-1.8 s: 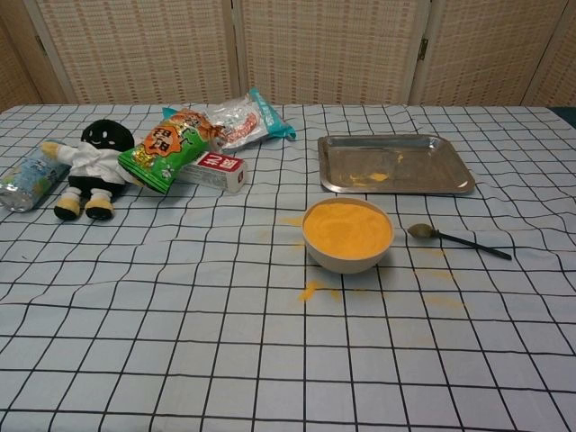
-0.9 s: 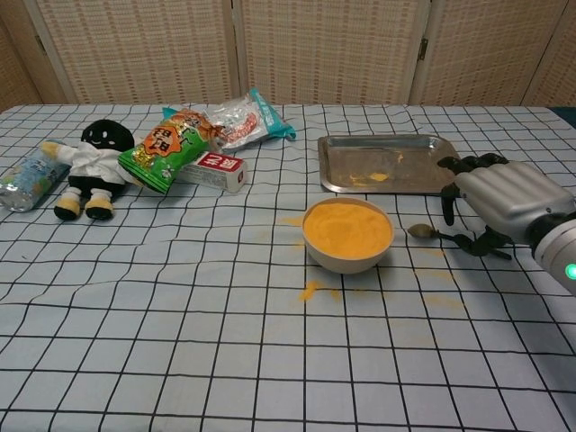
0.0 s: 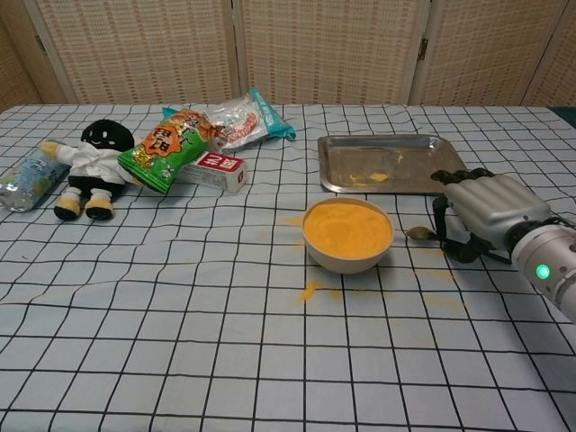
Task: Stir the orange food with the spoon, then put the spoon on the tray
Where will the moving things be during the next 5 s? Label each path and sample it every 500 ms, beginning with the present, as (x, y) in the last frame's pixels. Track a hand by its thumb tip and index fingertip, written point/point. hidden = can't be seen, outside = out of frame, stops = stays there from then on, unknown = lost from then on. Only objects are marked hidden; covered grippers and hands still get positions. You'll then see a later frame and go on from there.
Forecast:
dark long-handled spoon: (455, 244) (455, 240) (445, 215) (395, 199) (356, 210) (356, 213) (356, 213) (356, 213) (356, 214) (356, 206) (357, 203)
right robot hand: (444, 246)/(442, 239) (442, 243)/(443, 237) (433, 220)/(434, 213) (386, 204)/(385, 196) (361, 207)/(353, 191) (396, 206)/(389, 190) (409, 209)/(405, 197) (402, 210)/(399, 201) (402, 211)/(402, 205) (404, 206)/(408, 200) (407, 205)/(413, 199)

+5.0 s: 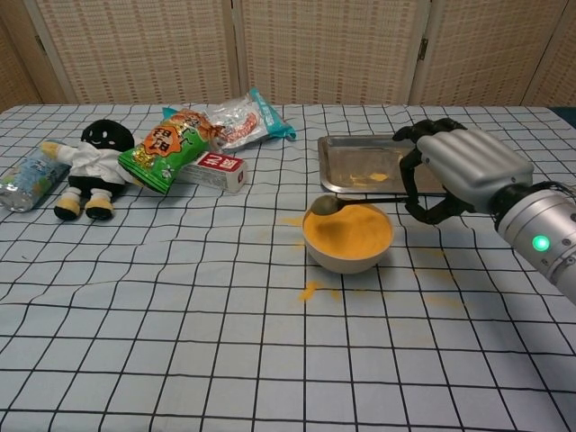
dark long-handled spoon: (357, 203) (392, 188) (367, 200) (363, 215) (370, 207) (357, 197) (371, 215) (393, 218) (404, 222) (391, 228) (378, 223)
right robot hand: (408, 205)/(413, 199) (444, 195)/(449, 189) (417, 201)/(420, 195) (414, 210)/(416, 203) (421, 203)/(425, 196) (405, 200)/(409, 193) (422, 213)/(425, 206) (447, 215)/(451, 208) (459, 220)/(463, 212) (441, 223)/(445, 216) (428, 219)/(432, 211)

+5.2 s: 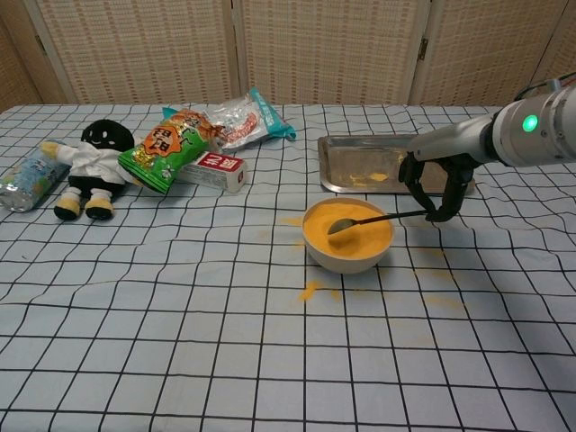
dark long-handled spoon: (374, 220) (397, 227) (383, 229) (367, 214) (365, 203) (366, 207) (379, 195) (386, 147) (374, 167) (368, 179) (368, 179)
right robot hand: (427, 217)/(431, 210) (448, 223)/(453, 215) (431, 221)/(434, 214) (416, 210)/(420, 203) (414, 202)/(418, 194) (416, 207)/(419, 200) (429, 195)/(434, 188) (427, 154)/(432, 147) (420, 157)/(411, 137) (422, 154)/(403, 111) outside

